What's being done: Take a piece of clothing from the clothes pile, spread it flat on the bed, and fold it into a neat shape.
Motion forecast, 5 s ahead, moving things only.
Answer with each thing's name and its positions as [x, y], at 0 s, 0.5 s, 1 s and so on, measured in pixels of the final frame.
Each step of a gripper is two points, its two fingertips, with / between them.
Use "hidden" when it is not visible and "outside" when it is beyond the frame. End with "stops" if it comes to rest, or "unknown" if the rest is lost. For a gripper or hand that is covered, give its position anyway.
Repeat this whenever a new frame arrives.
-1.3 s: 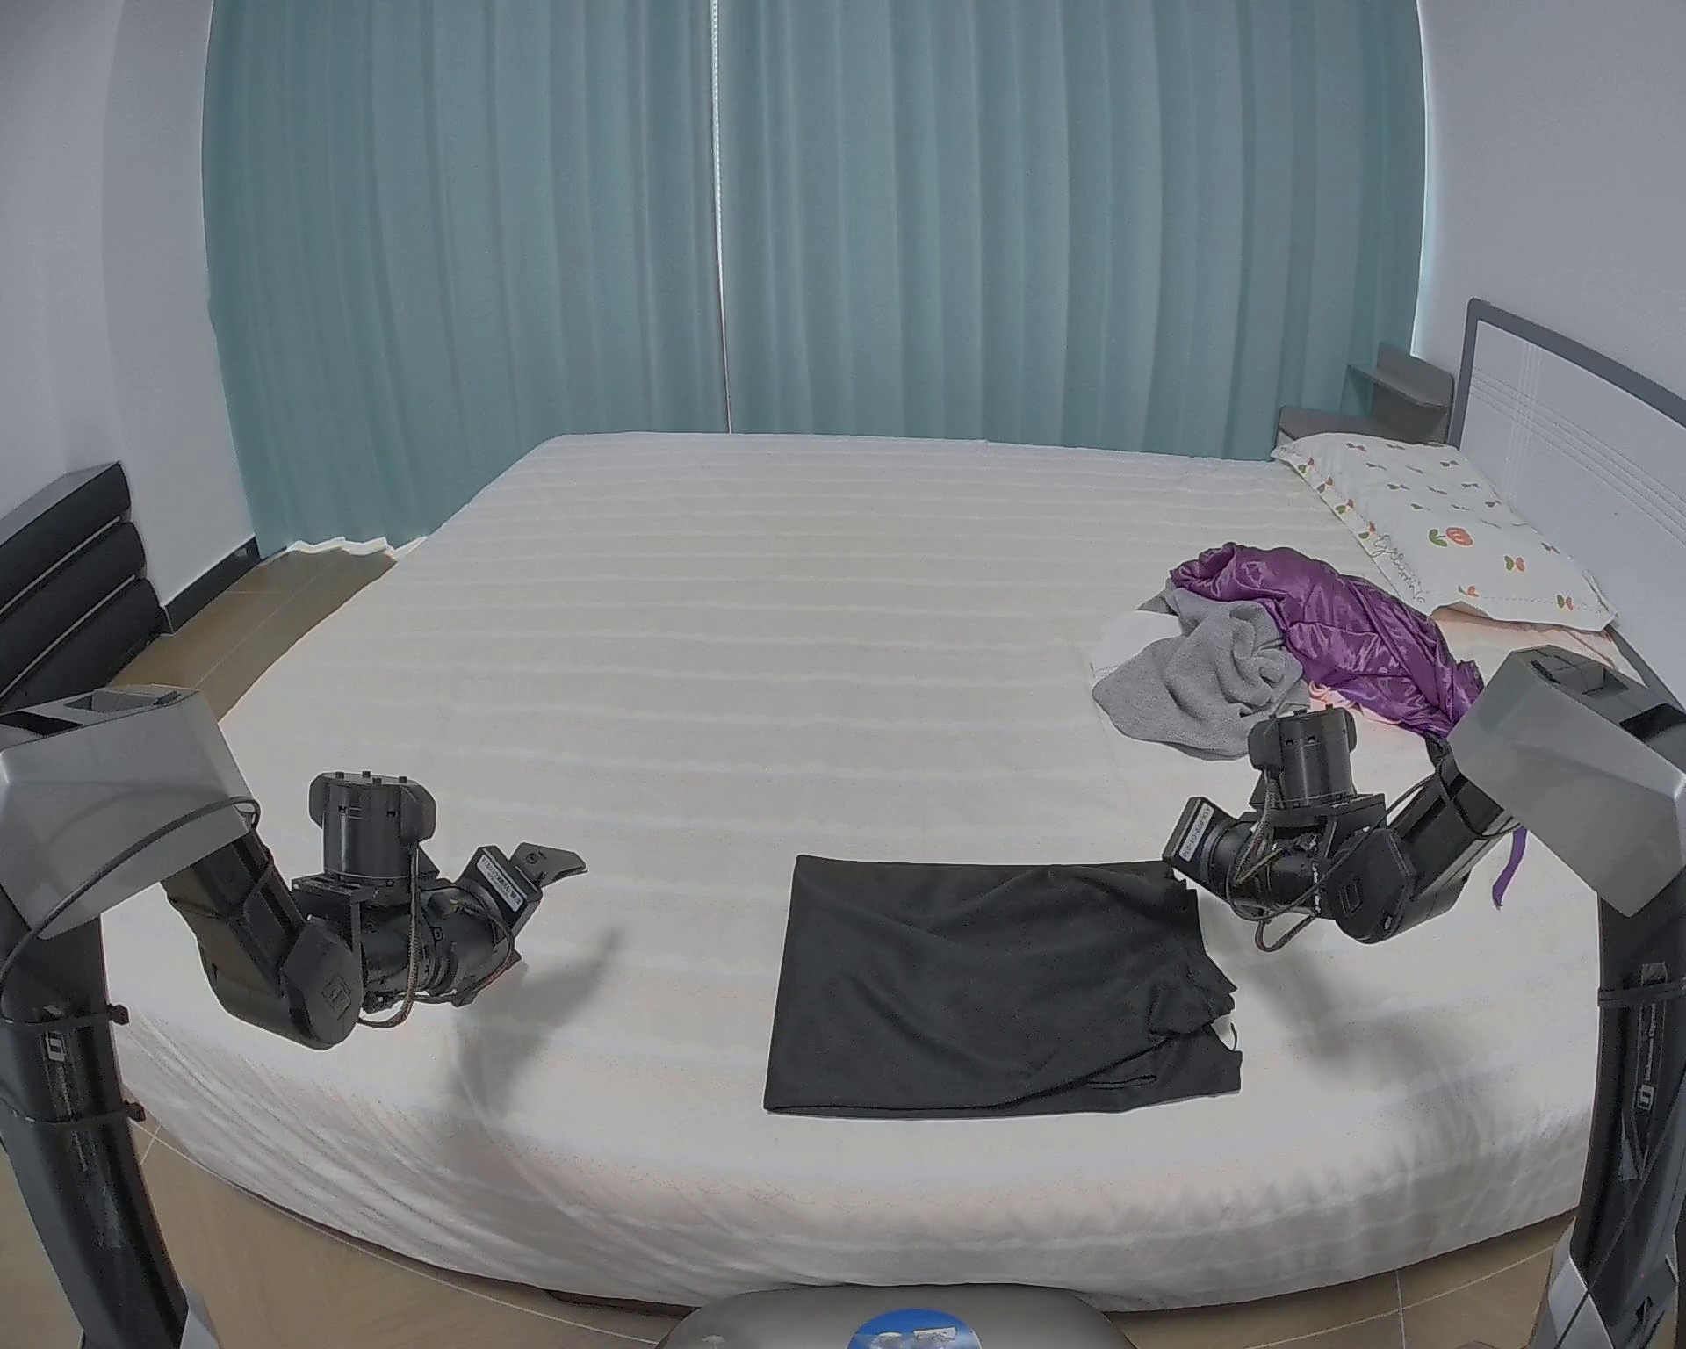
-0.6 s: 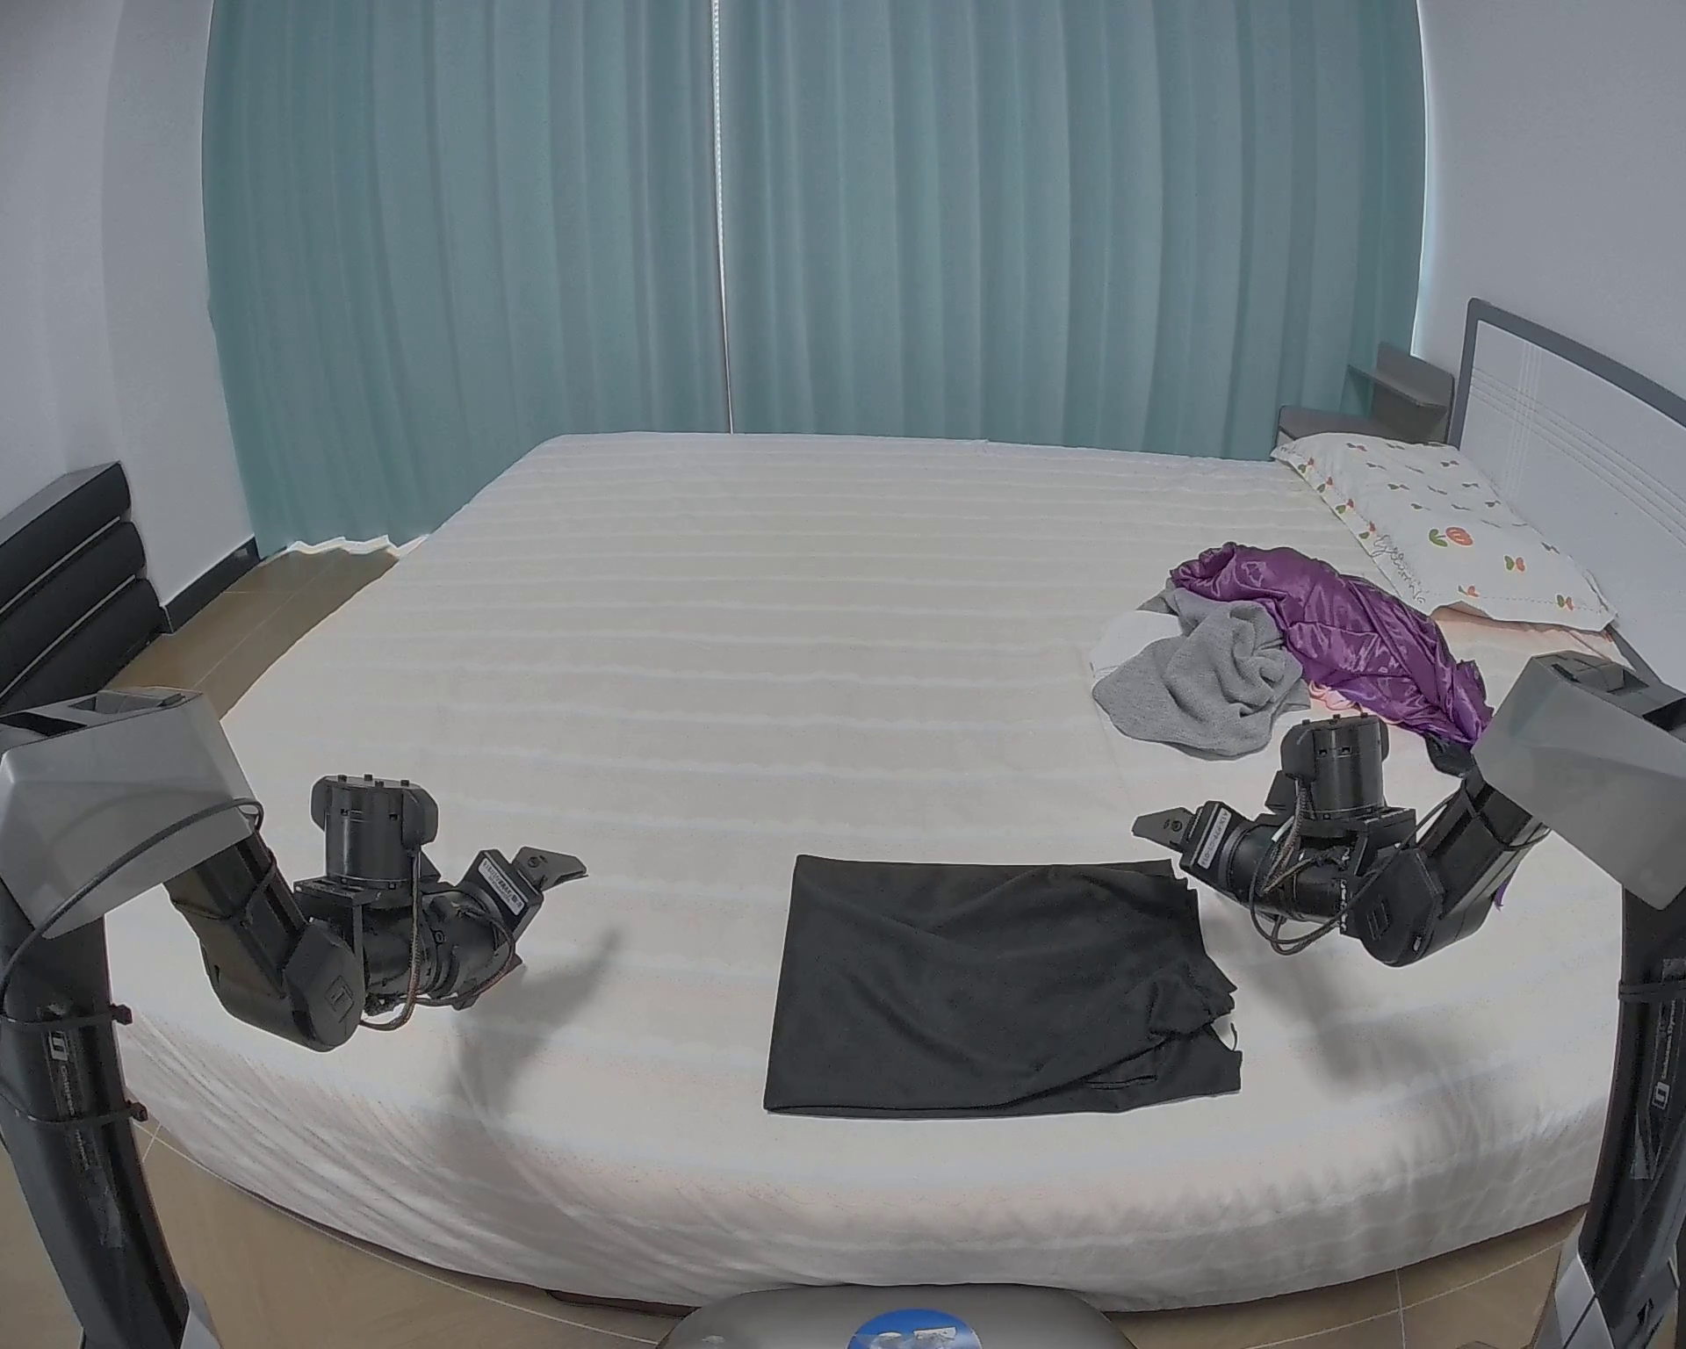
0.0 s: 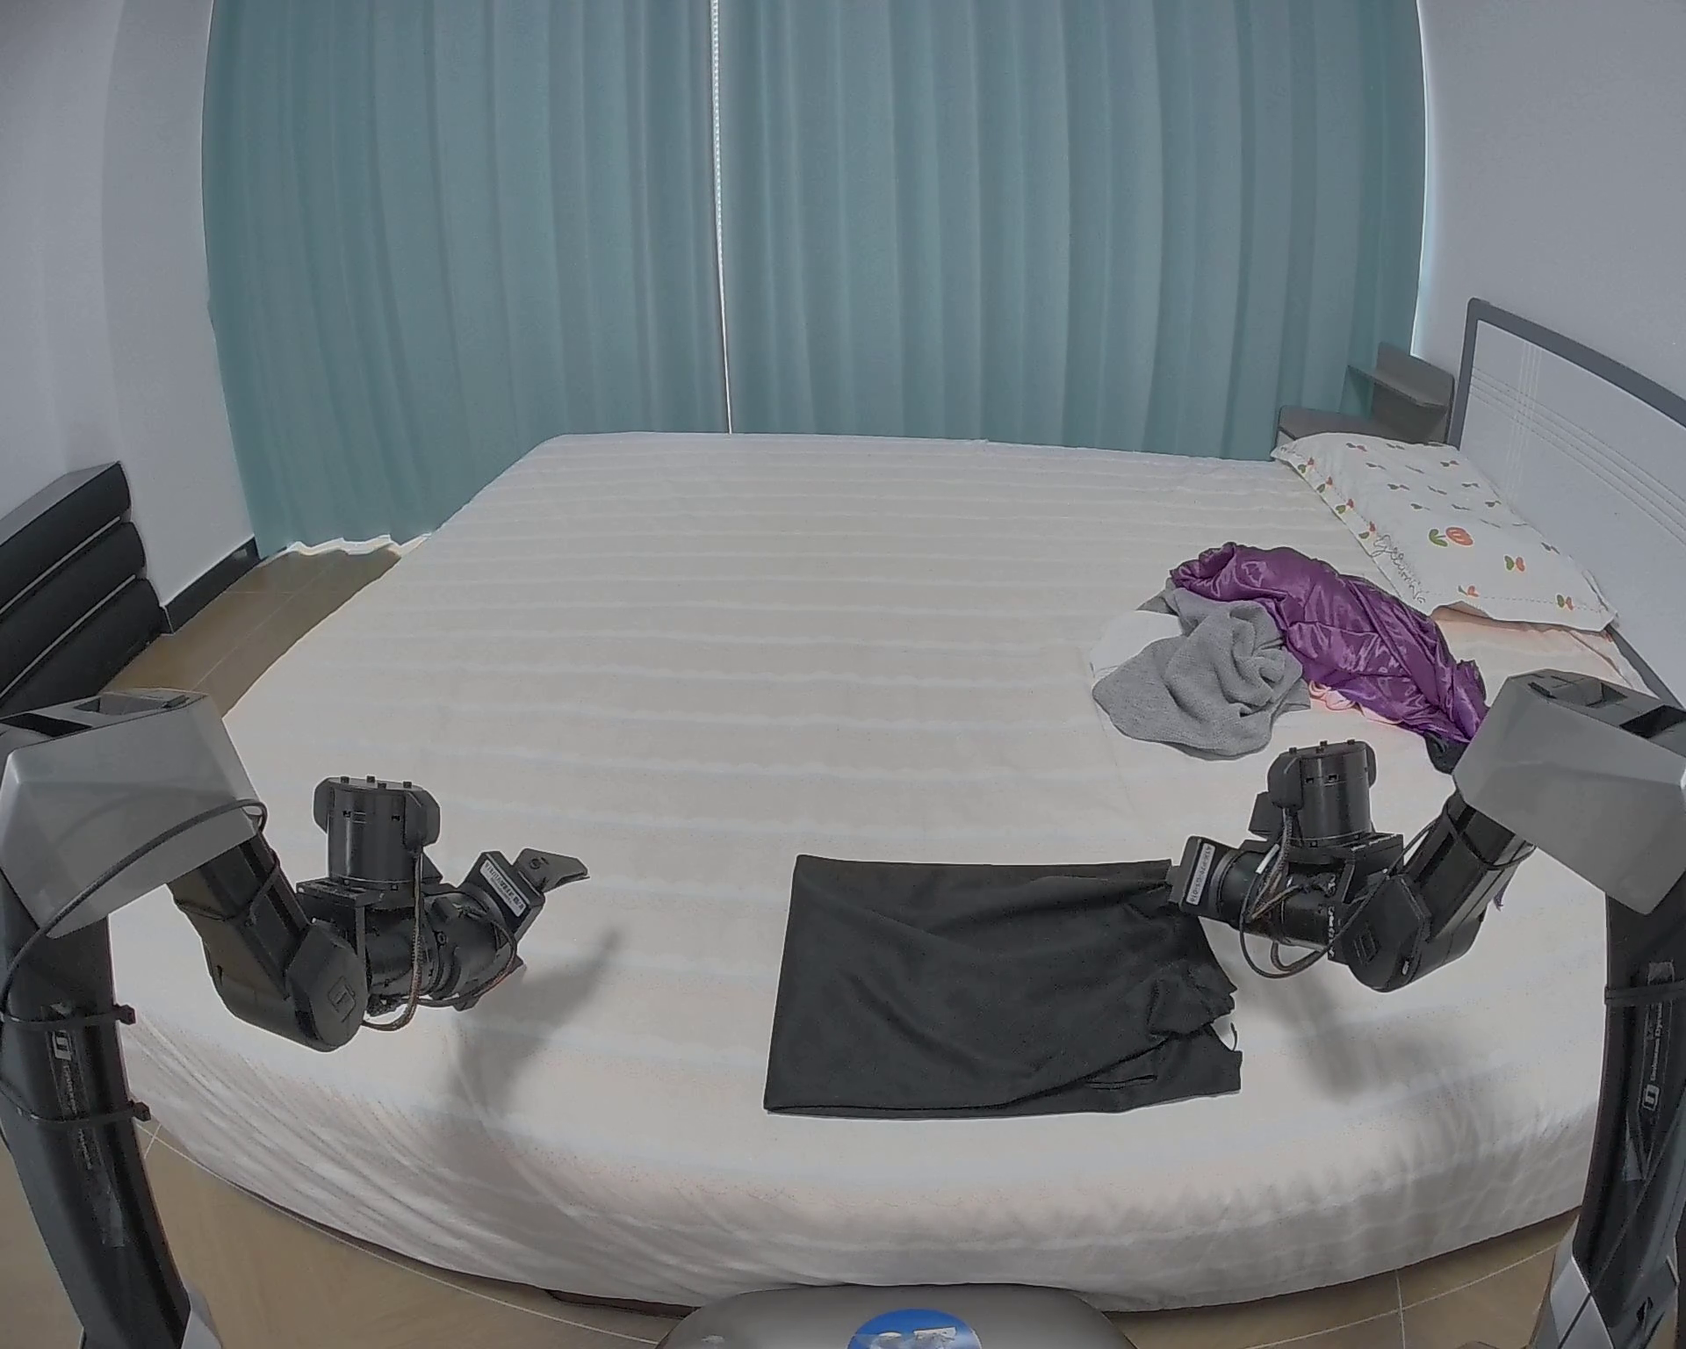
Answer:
robot's right gripper: [1173, 878]/[1179, 880] [1177, 867]/[1187, 871] [1150, 848]/[1229, 895] [1156, 922]/[1235, 957] [1139, 962]/[1219, 985] [1142, 970]/[1224, 989] [1154, 992]/[1208, 1004] [1215, 1006]/[1220, 1007] [1228, 1028]/[1233, 1028] [1207, 1016]/[1286, 1029] [1184, 943]/[1257, 983]

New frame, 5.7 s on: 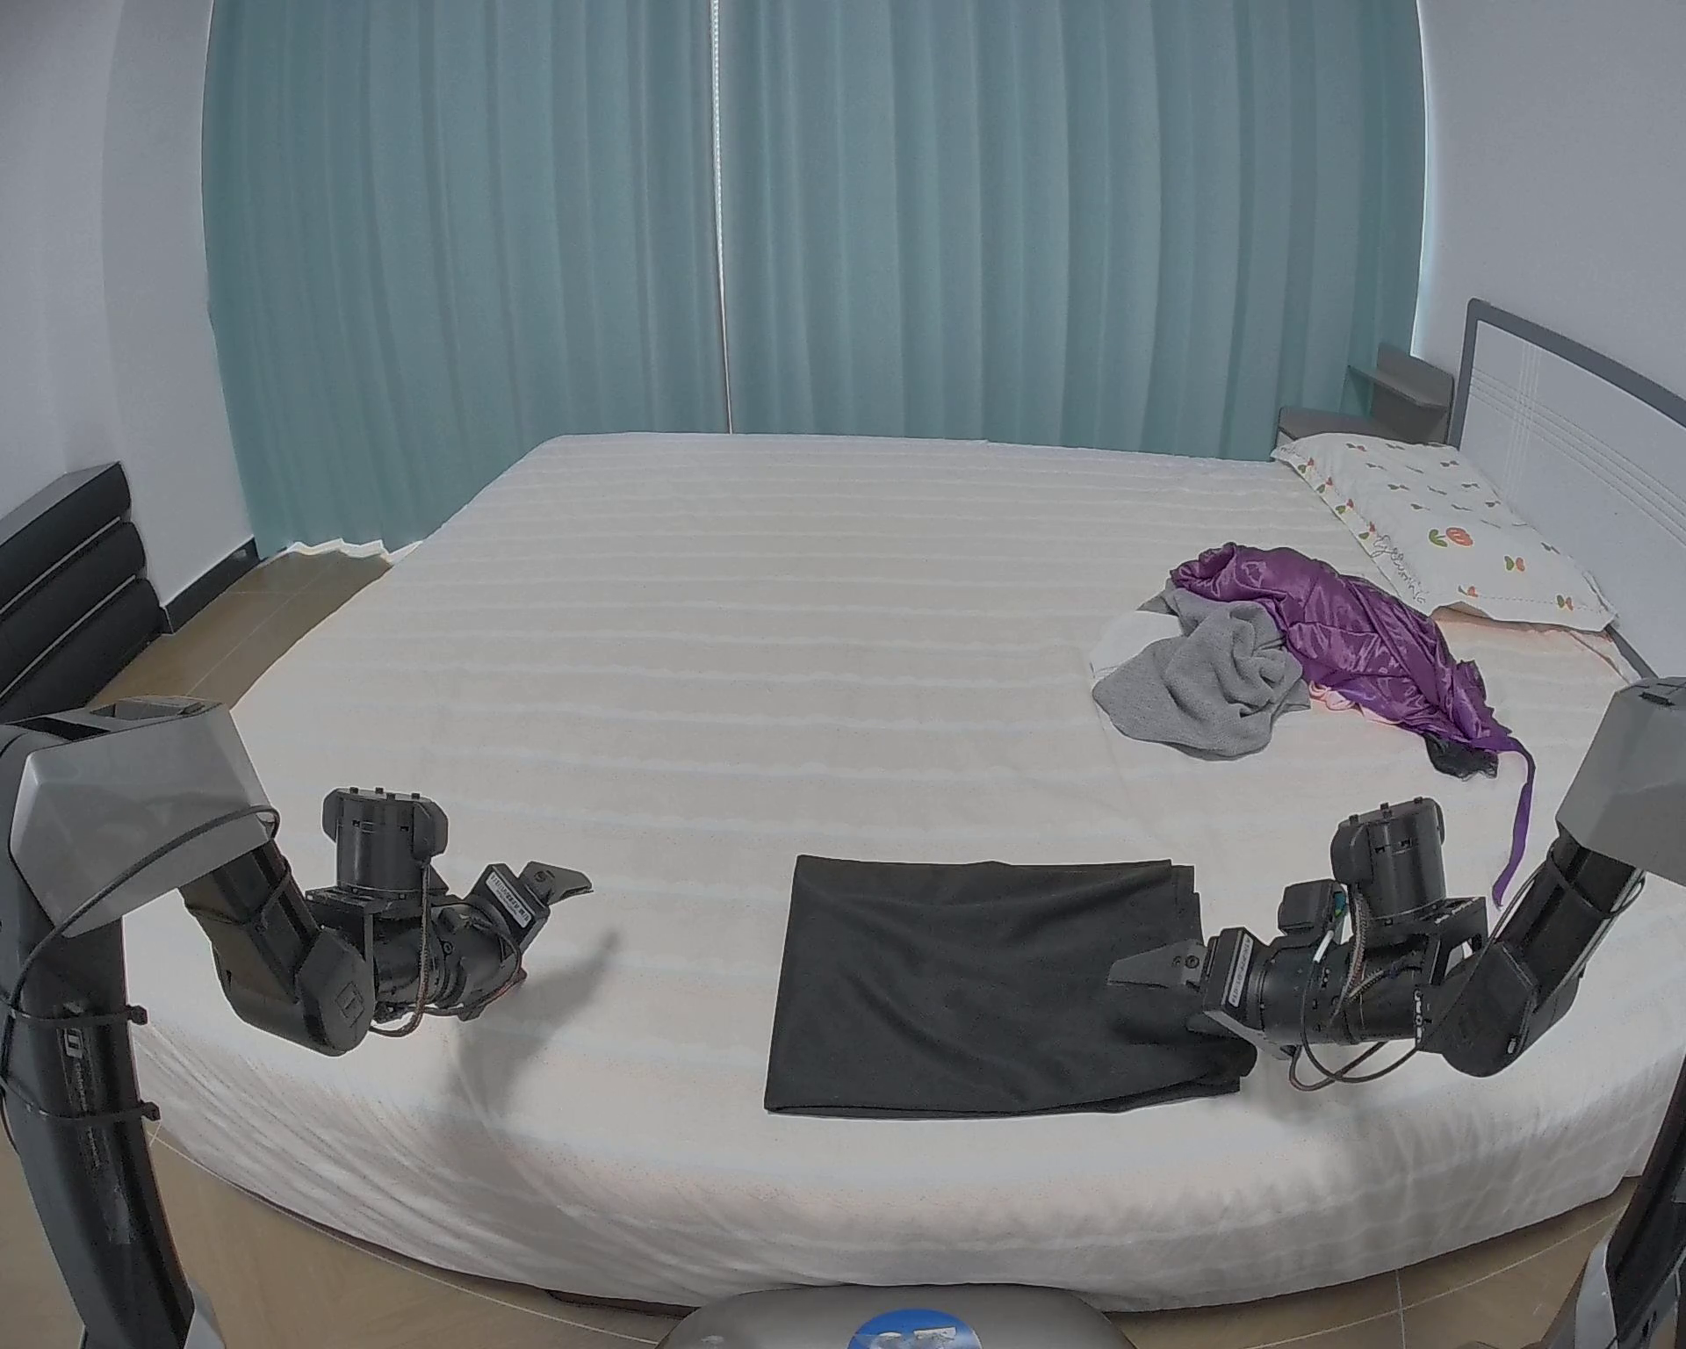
robot's left gripper: [521, 966]/[584, 882] [521, 966]/[584, 882] [521, 966]/[584, 882] [521, 963]/[584, 879] [534, 970]/[600, 887] [543, 971]/[612, 888] [543, 977]/[611, 895] stops
robot's right gripper: [1116, 973]/[1194, 1021] [1160, 1026]/[1239, 1066] [1154, 900]/[1232, 950] [1137, 840]/[1206, 894] [1188, 847]/[1192, 851] [1191, 847]/[1197, 854] [1180, 868]/[1238, 933] [1183, 990]/[1245, 1035] [1228, 1053]/[1233, 1056] [1241, 1066]/[1245, 1067] [1221, 1059]/[1271, 1078]

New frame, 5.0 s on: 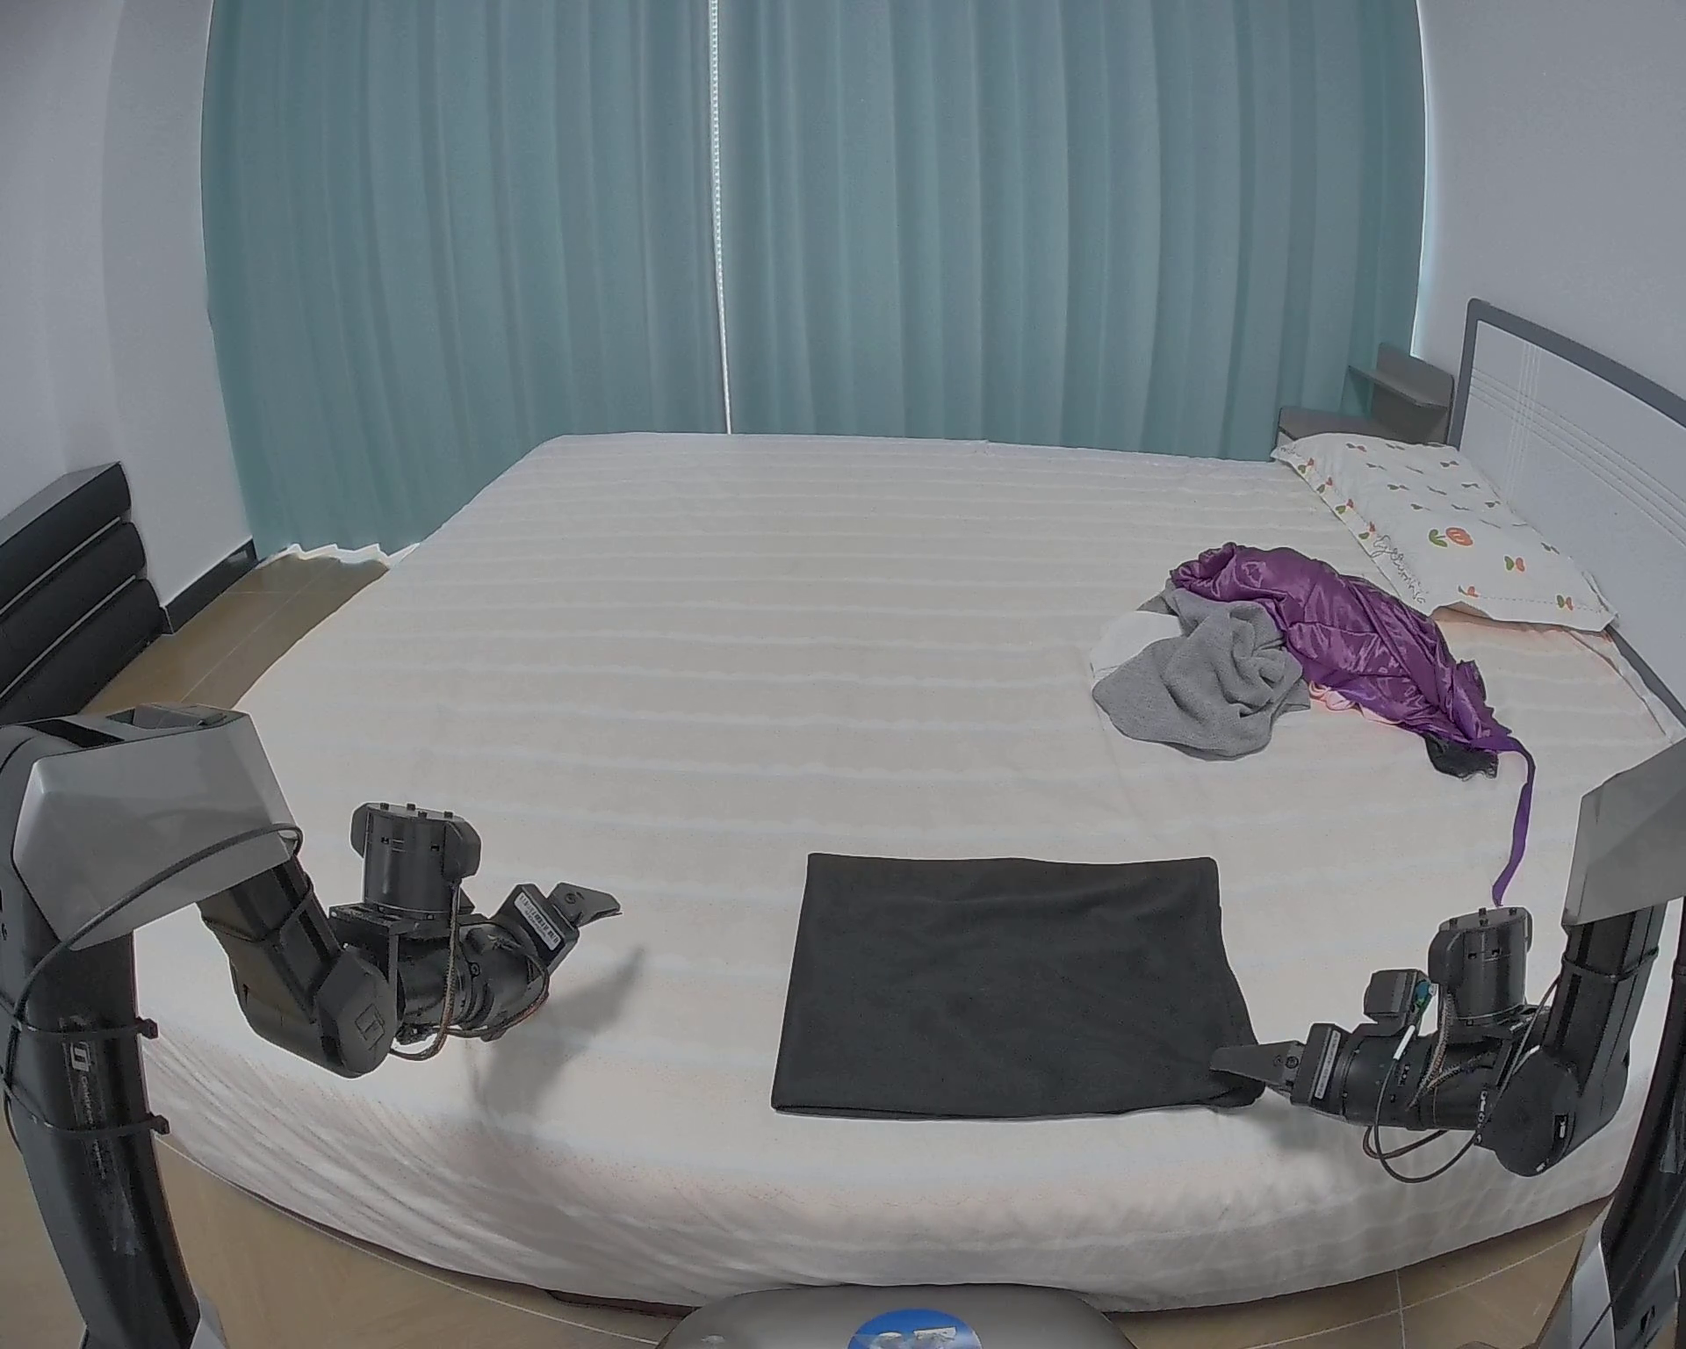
black folded trousers: [1017, 988] [1017, 988] [1017, 988] [1009, 956] [963, 961] [913, 968] [872, 975] stops
robot's left gripper: [544, 986]/[612, 904] [544, 986]/[611, 903] [558, 997]/[629, 916] [563, 992]/[634, 911] [567, 986]/[639, 904] [569, 977]/[641, 895] [569, 974]/[641, 893] [601, 949]/[678, 871] [627, 934]/[708, 870] [663, 928]/[706, 897] [680, 920]/[686, 916]
robot's right gripper: [1221, 1059]/[1271, 1078] [1256, 956]/[1304, 1021] [1284, 902]/[1316, 981] [1280, 912]/[1311, 991] stops

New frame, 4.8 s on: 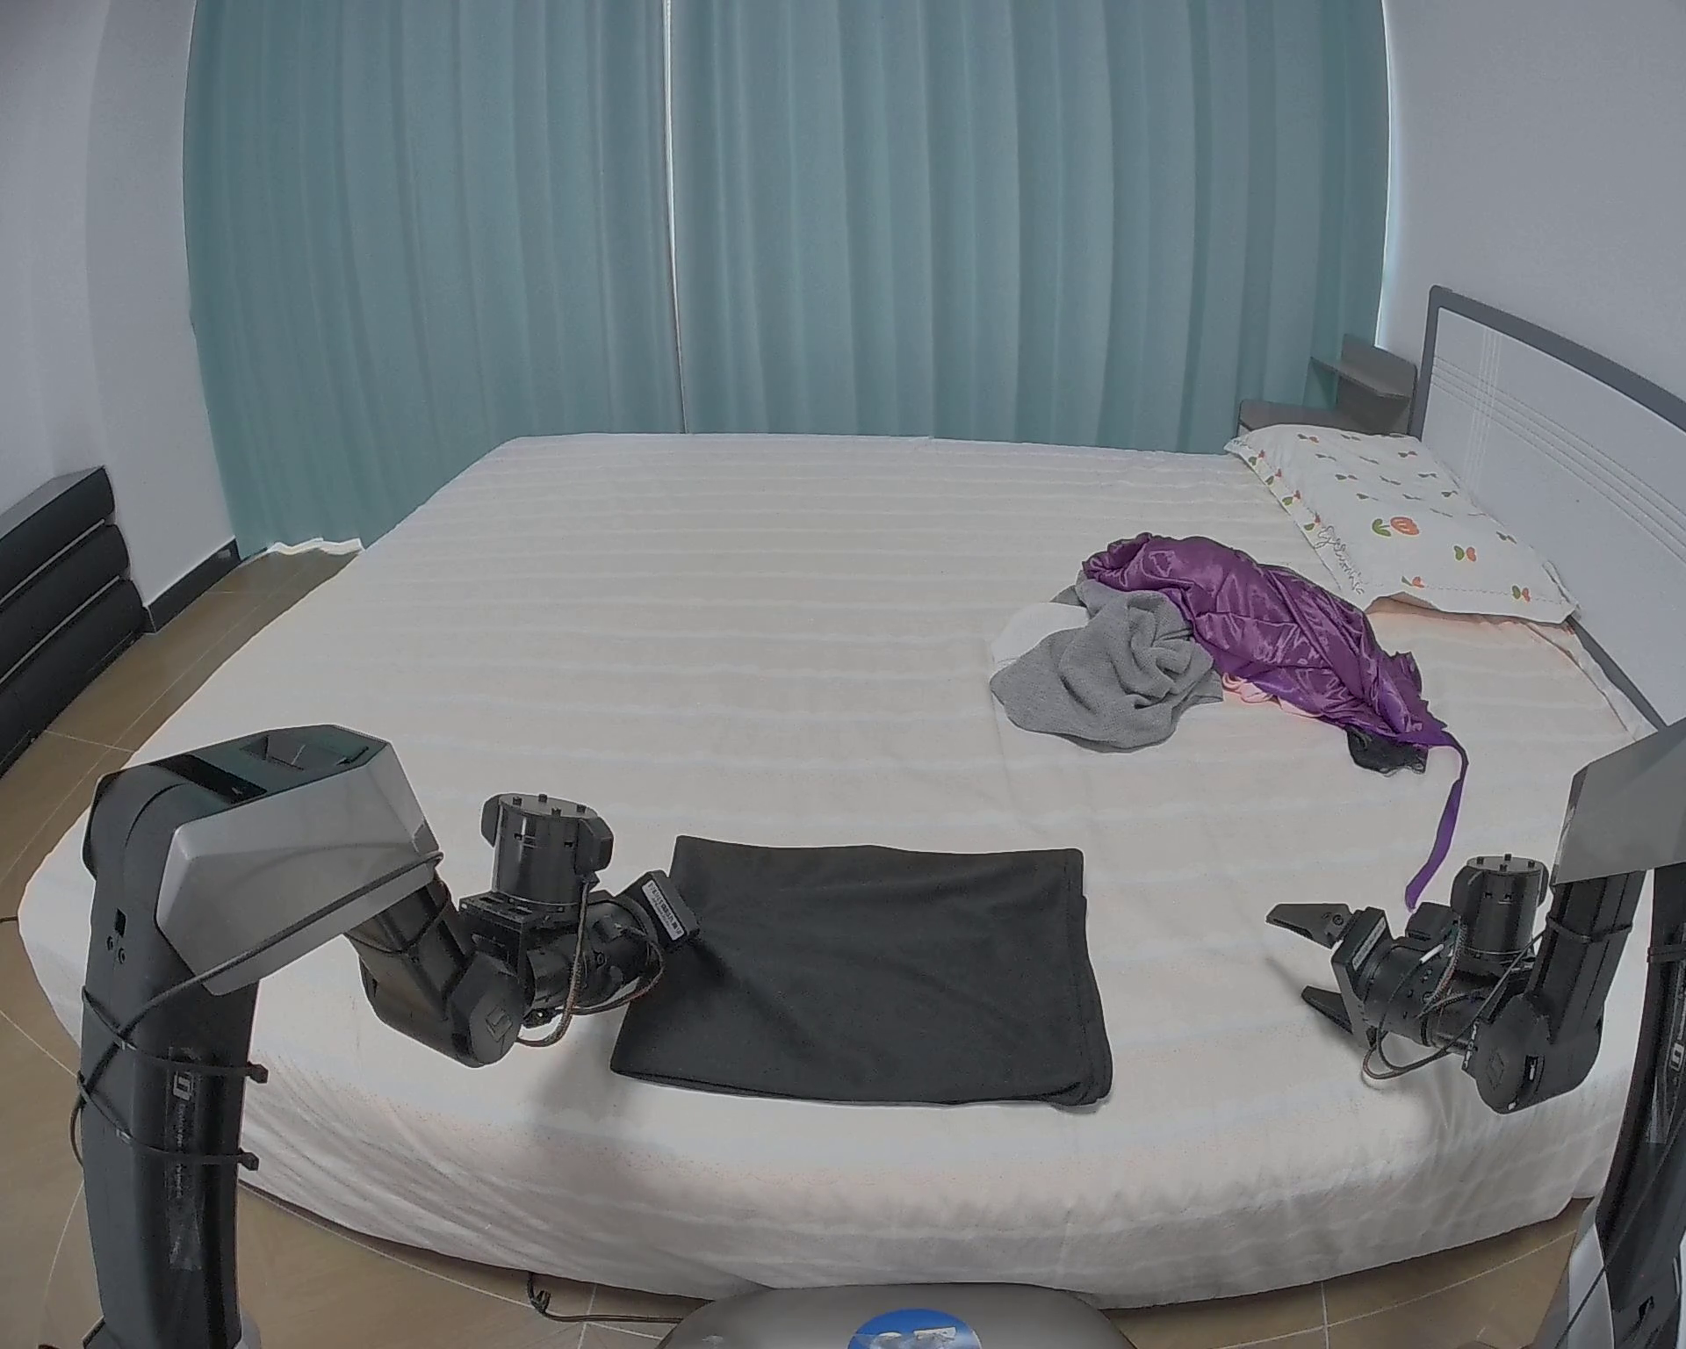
robot's left gripper: [680, 918]/[687, 914] [679, 921]/[685, 916] [672, 919]/[678, 915] [661, 922]/[667, 917] [634, 926]/[640, 921] [634, 918]/[640, 913] [637, 920]/[644, 914] [601, 947]/[678, 874] [538, 882]/[604, 793] [373, 677]/[430, 562] [124, 635]/[193, 531]
robot's right gripper: [1274, 917]/[1307, 994] [1274, 917]/[1307, 995] [1274, 918]/[1307, 995] [1274, 919]/[1306, 996] [1274, 919]/[1306, 996] [1273, 919]/[1306, 996] [1273, 920]/[1305, 997] [1273, 919]/[1306, 997] [1298, 875]/[1330, 953] [1416, 724]/[1451, 793] [1571, 724]/[1602, 748]

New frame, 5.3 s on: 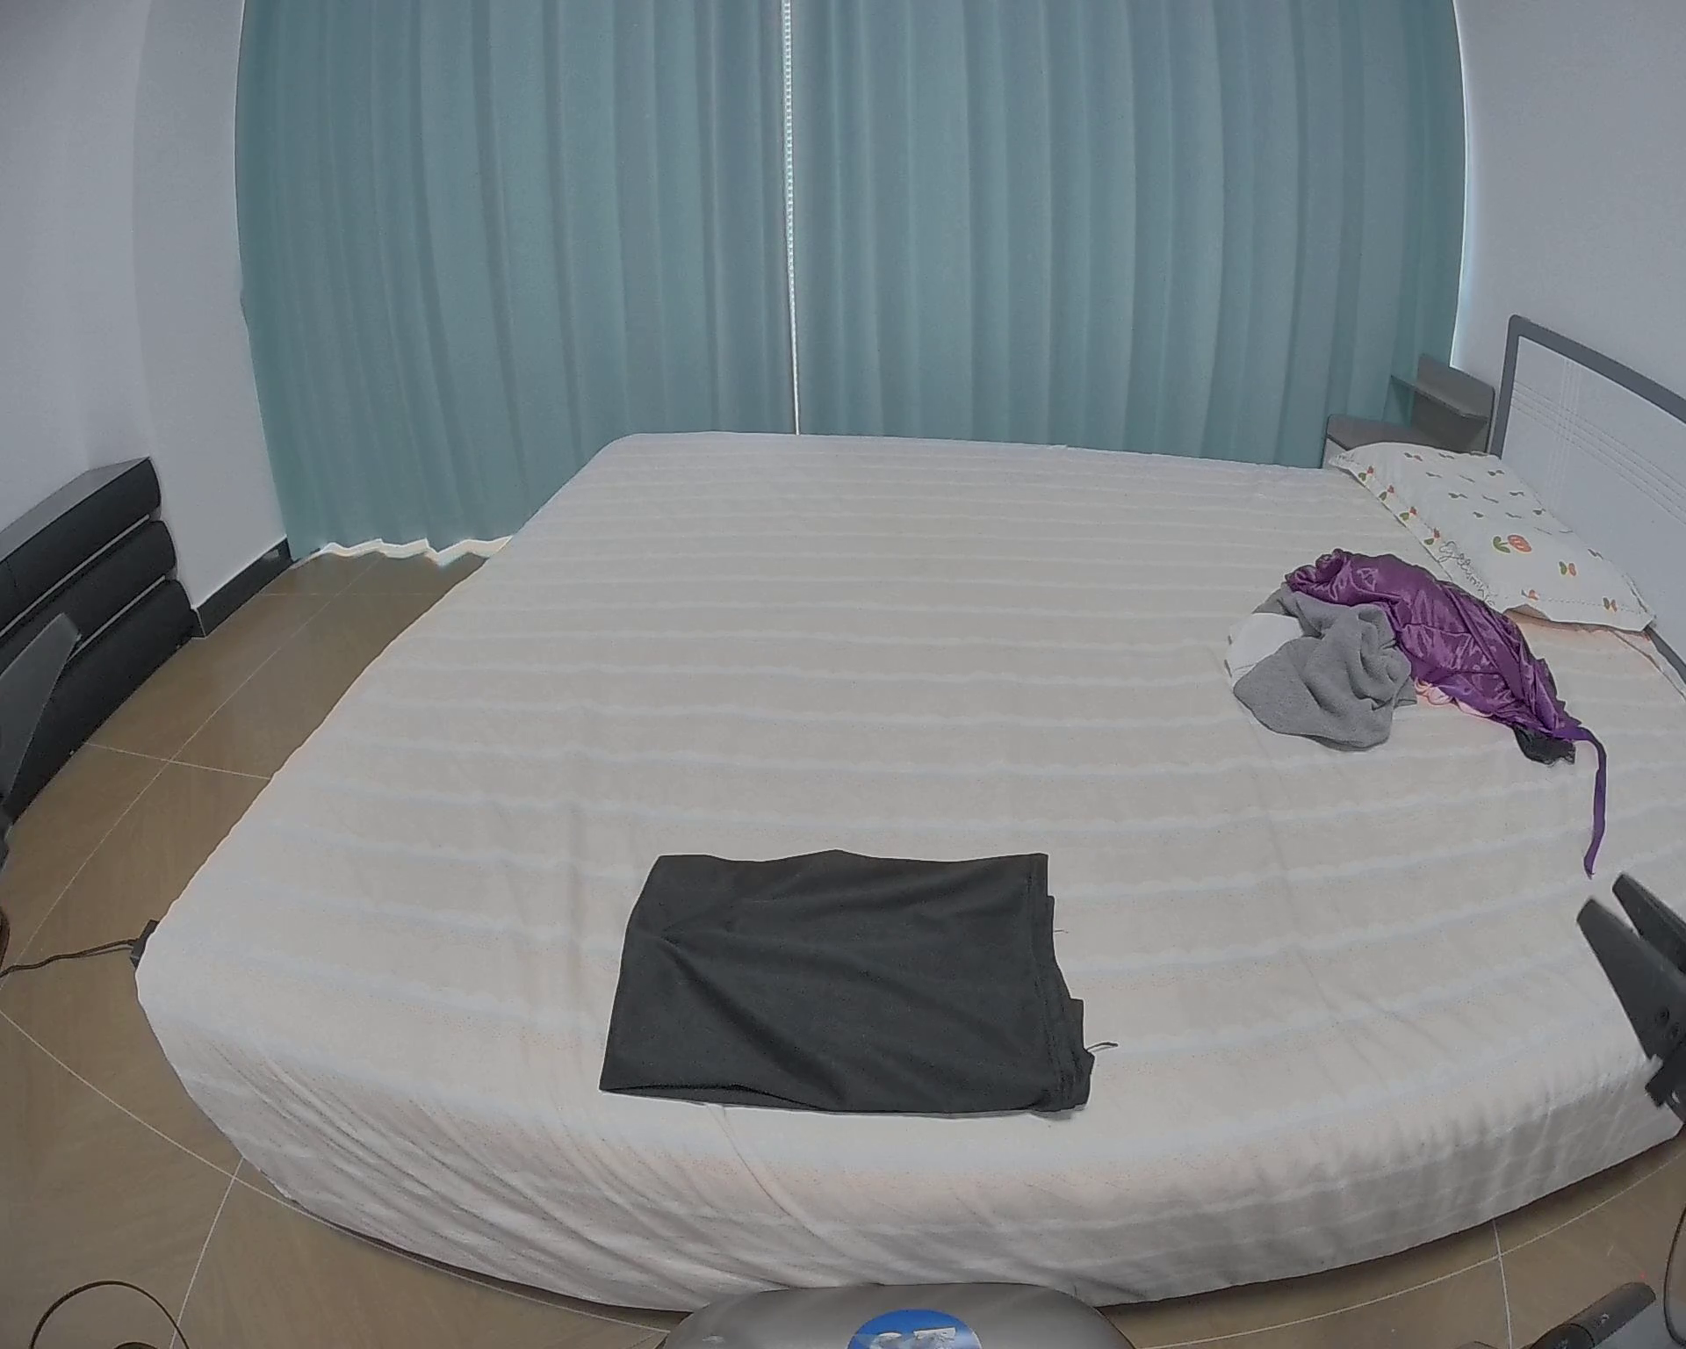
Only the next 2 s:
robot's left gripper: [9, 710]/[65, 627] outside outside [17, 1080]/[128, 1128] [76, 1109]/[193, 1183]
robot's right gripper: [1586, 901]/[1617, 883] [1604, 1147]/[1659, 1057] outside [1611, 1109]/outside [1583, 1134]/[1672, 1078]

